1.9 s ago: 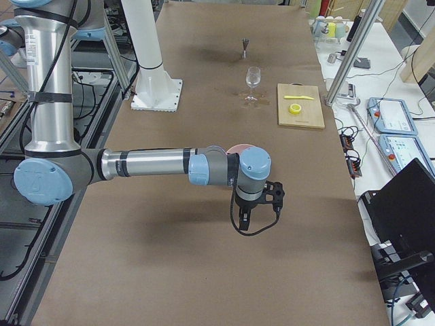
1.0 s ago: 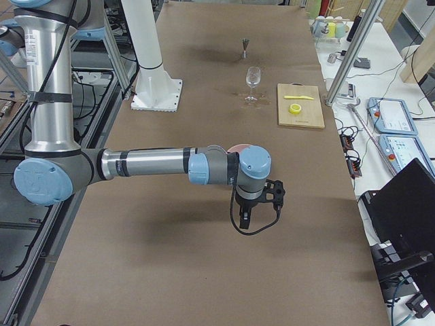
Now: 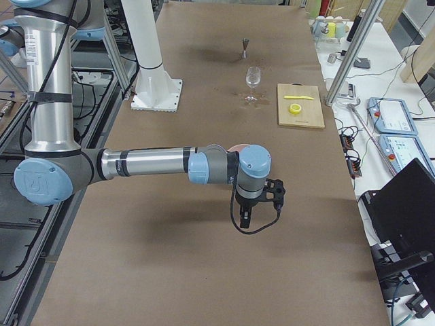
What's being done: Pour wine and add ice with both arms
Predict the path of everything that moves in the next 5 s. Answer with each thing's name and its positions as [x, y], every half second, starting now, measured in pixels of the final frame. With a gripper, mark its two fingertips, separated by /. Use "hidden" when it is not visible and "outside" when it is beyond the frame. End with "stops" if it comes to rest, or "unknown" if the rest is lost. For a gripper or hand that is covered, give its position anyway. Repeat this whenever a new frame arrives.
robot's left gripper: outside outside outside outside outside outside outside [240, 6]/[239, 12] [232, 19]/[233, 25] [227, 33]/[230, 40] [230, 36]/[233, 44]

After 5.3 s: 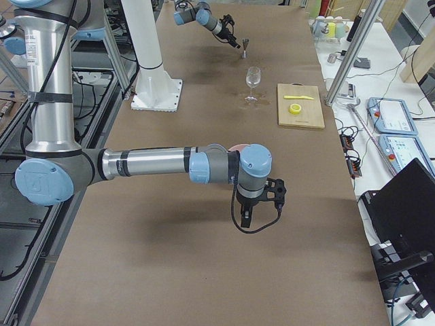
steel jigger: [245, 49] [245, 49] [245, 49] [245, 49] [245, 49] [245, 49] [245, 49] [245, 49] [245, 49] [247, 45] [250, 39]
robot's left gripper: [231, 37]/[234, 45] [233, 40]/[237, 48] [235, 42]/[239, 50] [236, 43]/[240, 51] [237, 44]/[241, 52] [239, 44]/[242, 50] [241, 42]/[244, 48] [241, 44]/[244, 48] [242, 46]/[244, 49] [246, 42]/[247, 44] [249, 34]/[250, 36]

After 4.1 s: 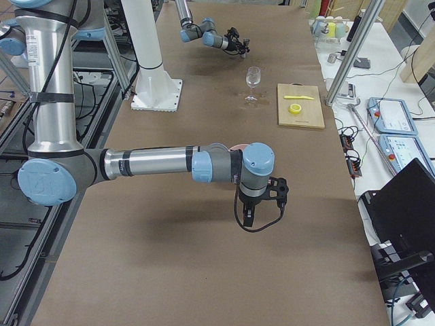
steel jigger: [245, 49] [248, 44] [251, 38] [254, 33] [258, 30] [255, 35] [247, 43] [245, 46] [246, 46] [248, 48] [251, 49]
robot's left gripper: [243, 46]/[244, 48] [246, 41]/[248, 42] [250, 33]/[251, 35] [253, 33]/[254, 34] [258, 30]/[259, 32] [254, 40]/[254, 42] [246, 47]/[244, 49] [242, 52]/[239, 54] [244, 51]/[241, 54] [246, 54]/[243, 56] [249, 55]/[246, 57]
robot's right gripper: [248, 199]/[247, 222] [248, 198]/[247, 222] [248, 199]/[247, 222] [248, 200]/[246, 223] [250, 199]/[249, 223] [253, 197]/[252, 220] [254, 196]/[254, 219] stops

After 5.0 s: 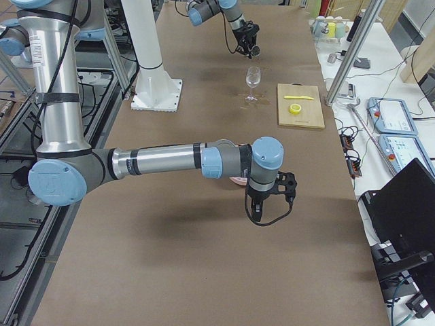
steel jigger: [251, 50] [252, 48] [254, 47] [255, 46] [253, 48] [253, 48] [254, 48] [254, 45] [257, 40] [263, 28] [269, 17]
robot's left gripper: [249, 55]/[246, 57] [250, 52]/[248, 55] [251, 50]/[248, 53] [253, 46]/[250, 49] [250, 48]/[248, 50] [250, 48]/[247, 50] [252, 46]/[249, 48] [253, 46]/[250, 48] [254, 37]/[251, 40] [258, 28]/[255, 32] [265, 20]/[263, 23]
robot's right gripper: [256, 194]/[255, 218] [255, 194]/[255, 218] [255, 195]/[254, 218] [255, 195]/[254, 219] [254, 197]/[253, 220] [254, 197]/[253, 221] [255, 197]/[254, 220] [256, 196]/[255, 219] [259, 191]/[259, 214] [262, 185]/[262, 208] [264, 182]/[264, 205]

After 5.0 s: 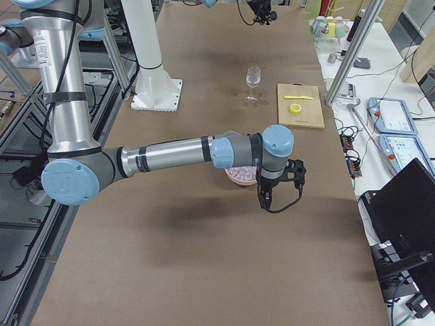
steel jigger: [269, 16] [264, 17] [259, 17] [255, 20] [251, 27] [249, 34] [246, 39] [244, 44] [243, 48] stops
robot's left gripper: [265, 20]/[264, 23] [264, 20]/[263, 23] [257, 20]/[256, 22] [253, 18]/[253, 20] [248, 26]/[248, 27] [248, 34]/[248, 36] [243, 41]/[243, 43] [242, 45]/[242, 47] [242, 46]/[242, 48] [242, 45]/[242, 48] [240, 42]/[240, 50]

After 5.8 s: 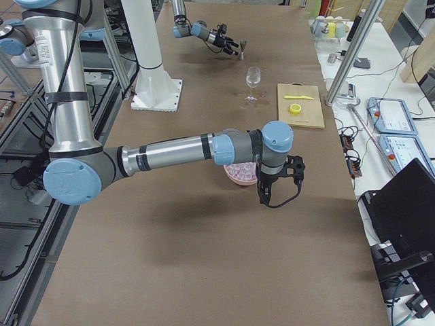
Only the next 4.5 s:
robot's left gripper: [233, 44]/[233, 52] [227, 43]/[225, 51] [222, 38]/[220, 45] [219, 31]/[216, 36] [219, 24]/[217, 30] [234, 16]/[232, 26] [249, 3]/[244, 15] outside/[258, 5] outside/[264, 1] outside/[264, 0]
robot's right gripper: [263, 178]/[263, 201] [263, 178]/[263, 201] [262, 179]/[262, 201] [262, 179]/[262, 201] [262, 178]/[262, 200] [260, 170]/[262, 191] [257, 161]/[261, 181] [257, 148]/[262, 166] [251, 148]/[259, 163] [246, 150]/[255, 164]

